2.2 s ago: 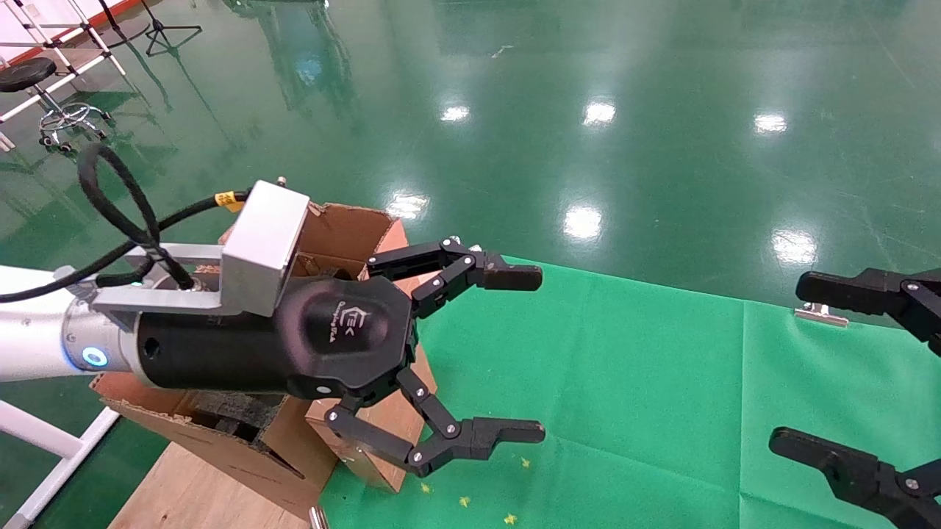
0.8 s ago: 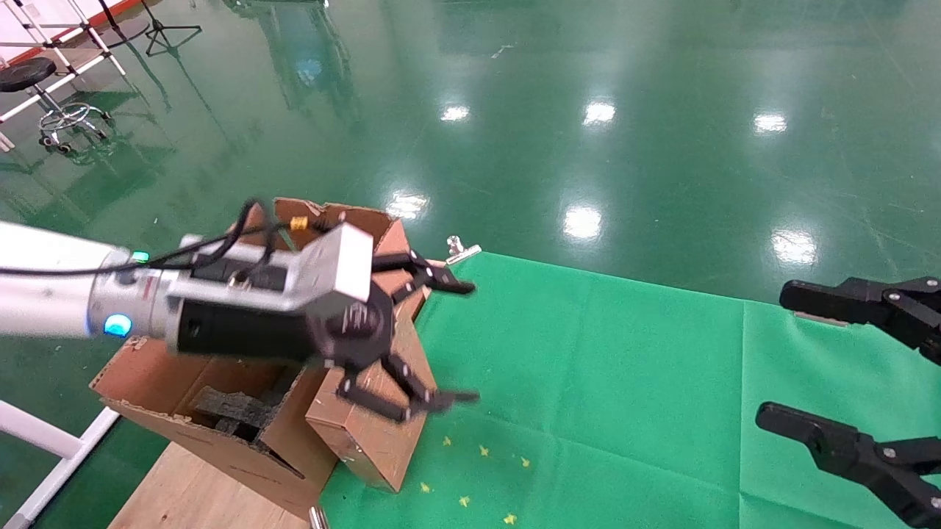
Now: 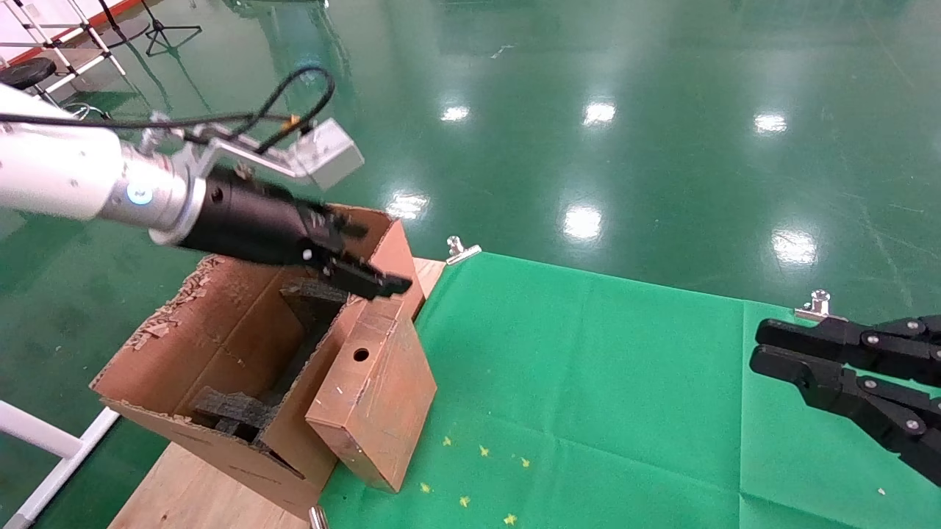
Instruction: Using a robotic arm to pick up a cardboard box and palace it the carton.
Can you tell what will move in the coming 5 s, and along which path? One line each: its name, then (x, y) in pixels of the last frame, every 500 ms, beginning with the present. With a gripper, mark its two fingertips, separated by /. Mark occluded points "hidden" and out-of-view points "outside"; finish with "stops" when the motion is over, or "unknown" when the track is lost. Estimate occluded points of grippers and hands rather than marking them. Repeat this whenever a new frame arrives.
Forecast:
small cardboard box: (373, 392) (373, 392) (373, 392) (373, 392) (373, 391) (375, 370) (379, 319) (252, 204) (202, 263) (209, 306) (225, 338)
robot's left gripper: (426, 309)/(399, 256) (414, 355)/(380, 312) (415, 379)/(381, 336) (414, 390)/(382, 346) (414, 388)/(384, 347) (413, 381)/(392, 352) (411, 282)/(400, 266) (283, 156)/(271, 140) (232, 238)/(221, 226) (243, 277)/(231, 269) (250, 315)/(238, 308)

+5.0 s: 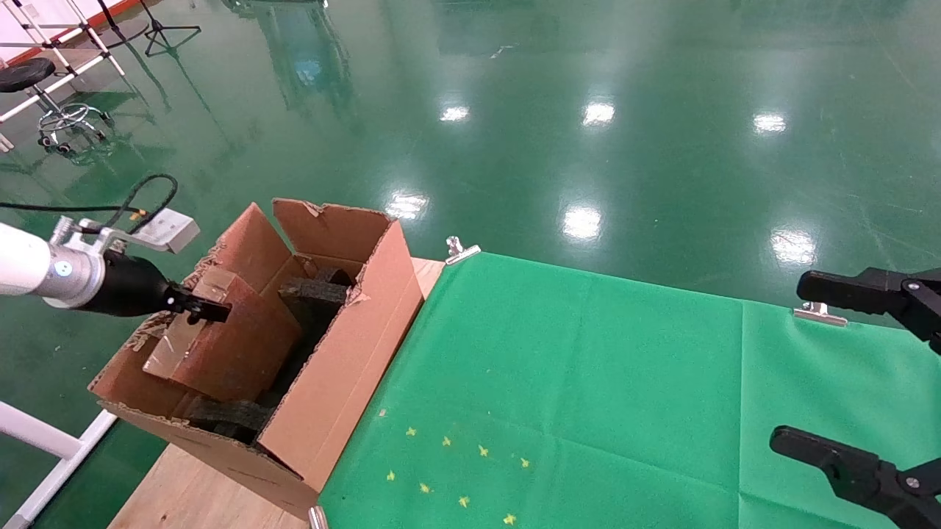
small cardboard box: (225, 338) (225, 342) (265, 370) (281, 381) (281, 381) (281, 381) (281, 381) (281, 381) (281, 381) hidden hidden
robot's left gripper: (250, 315)/(238, 308) (251, 323)/(239, 316) (253, 325)/(235, 315) (283, 287)/(254, 268) (307, 255)/(275, 226) (359, 247)/(330, 212) (430, 255)/(406, 208) (501, 301)/(484, 229) (568, 432)/(563, 301) outside/(595, 358) (586, 512)/(588, 344)

